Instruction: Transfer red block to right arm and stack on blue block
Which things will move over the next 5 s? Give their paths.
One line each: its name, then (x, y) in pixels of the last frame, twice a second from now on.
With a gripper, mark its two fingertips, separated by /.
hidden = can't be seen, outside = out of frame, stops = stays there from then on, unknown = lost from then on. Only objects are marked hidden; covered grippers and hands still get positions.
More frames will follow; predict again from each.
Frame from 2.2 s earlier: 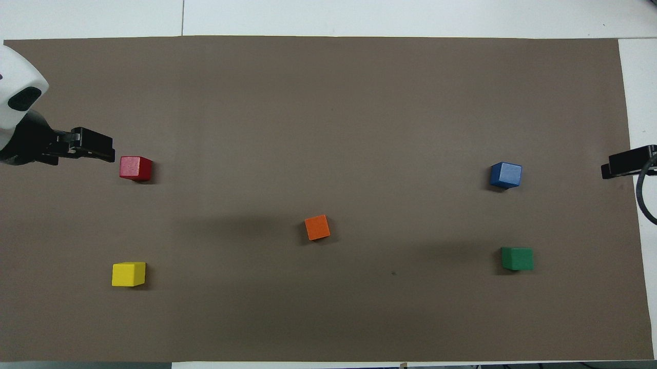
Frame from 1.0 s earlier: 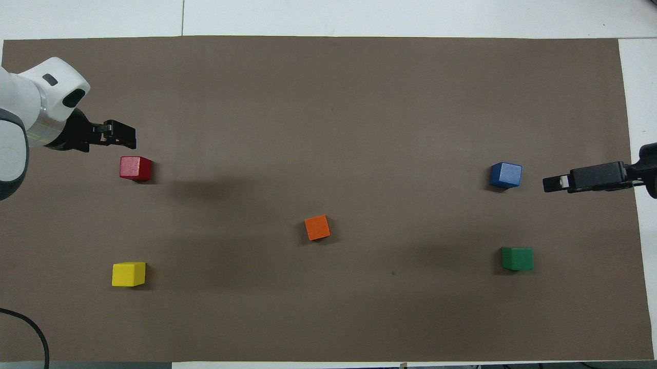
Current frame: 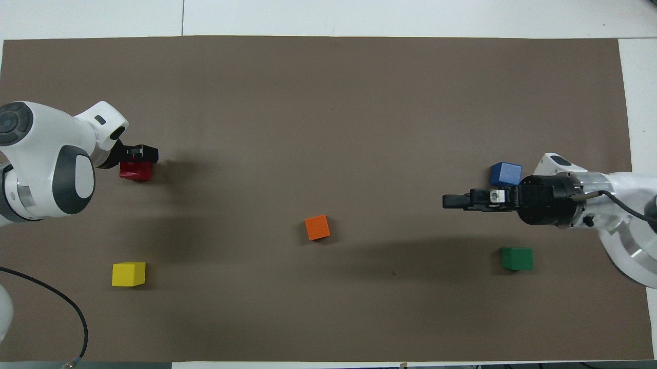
red block: (135, 168) (132, 169) (157, 158) (246, 171) (333, 184) (363, 203) (360, 207) (357, 206) (357, 207) (357, 204) (365, 201)
robot's left gripper: (152, 157)/(117, 159) (140, 165)/(120, 167) (172, 147)/(152, 160) (291, 151)/(277, 176) (335, 169)/(330, 199) (365, 190)/(366, 220) (364, 194)/(367, 223) (359, 196)/(365, 225) (359, 194)/(365, 223) (358, 189)/(365, 219) (349, 185)/(362, 237)
robot's right gripper: (443, 201)/(469, 197) (377, 224)/(415, 218) (371, 236)/(410, 226) (371, 236)/(411, 227) (361, 233)/(398, 226) (346, 226)/(378, 220) (346, 221)/(376, 216) (347, 219)/(369, 215) (347, 217)/(369, 213) (347, 213)/(368, 208) (352, 198)/(372, 194)

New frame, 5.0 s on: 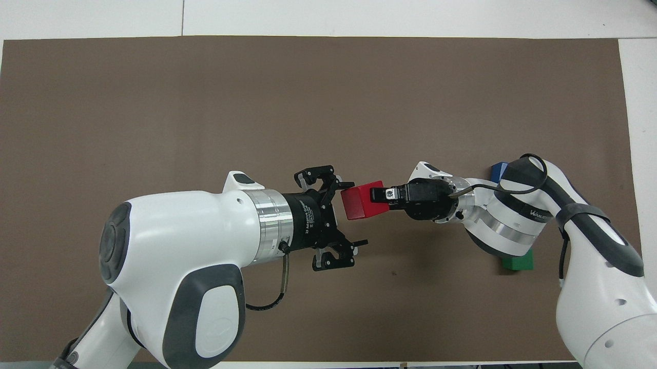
red block: (364, 201) (366, 199) (383, 180) (412, 176) (461, 185) (511, 184) (529, 172) (523, 172) (517, 172) stops
robot's left gripper: (351, 186)/(364, 238) (276, 151)/(292, 200) (183, 137)/(181, 186) (130, 137)/(88, 171) (103, 142)/(46, 153) (107, 151)/(50, 156) (94, 149)/(38, 153) (89, 151)/(32, 156) (99, 152)/(42, 155) stops
robot's right gripper: (351, 199)/(371, 195) (354, 197)/(374, 192) (372, 179)/(388, 173) (401, 177)/(408, 169) (460, 184)/(450, 180) (518, 187)/(492, 187) (547, 166)/(517, 167) (534, 163)/(508, 160) (529, 170)/(505, 168) stops

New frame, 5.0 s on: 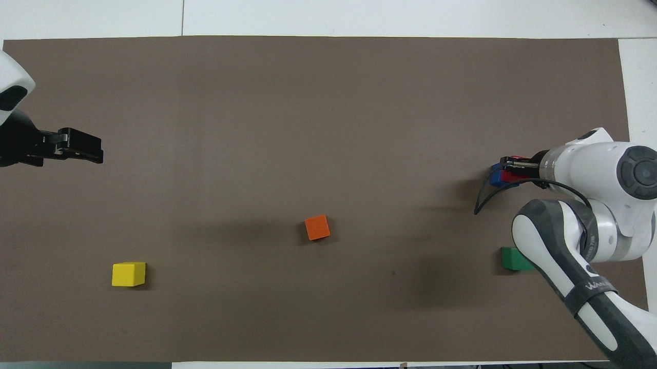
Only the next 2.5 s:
robot's right gripper: (527, 169)/(505, 165) (535, 171)/(501, 164) (539, 170)/(501, 162) (596, 151)/(546, 150) (653, 160)/(593, 166) outside/(626, 167)

